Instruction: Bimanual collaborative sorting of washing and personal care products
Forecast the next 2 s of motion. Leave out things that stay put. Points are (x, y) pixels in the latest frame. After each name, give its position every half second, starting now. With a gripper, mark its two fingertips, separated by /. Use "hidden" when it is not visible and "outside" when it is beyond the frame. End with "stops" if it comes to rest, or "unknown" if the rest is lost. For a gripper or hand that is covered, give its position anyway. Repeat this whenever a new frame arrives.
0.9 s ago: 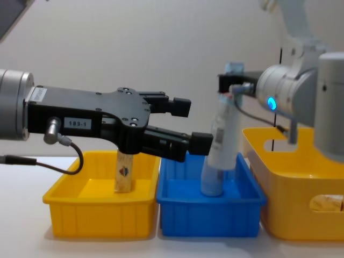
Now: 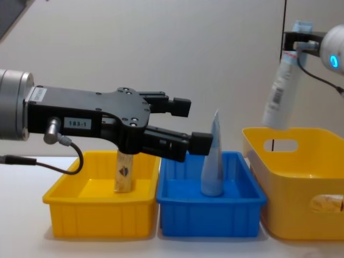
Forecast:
white tube with light blue end: (288, 78) (311, 97) (308, 123) (330, 162) (340, 181)
right gripper: (285, 42)/(291, 40) (306, 62)/(312, 61) (301, 89)/(307, 88) (293, 107)/(299, 104) (290, 108)/(284, 105)

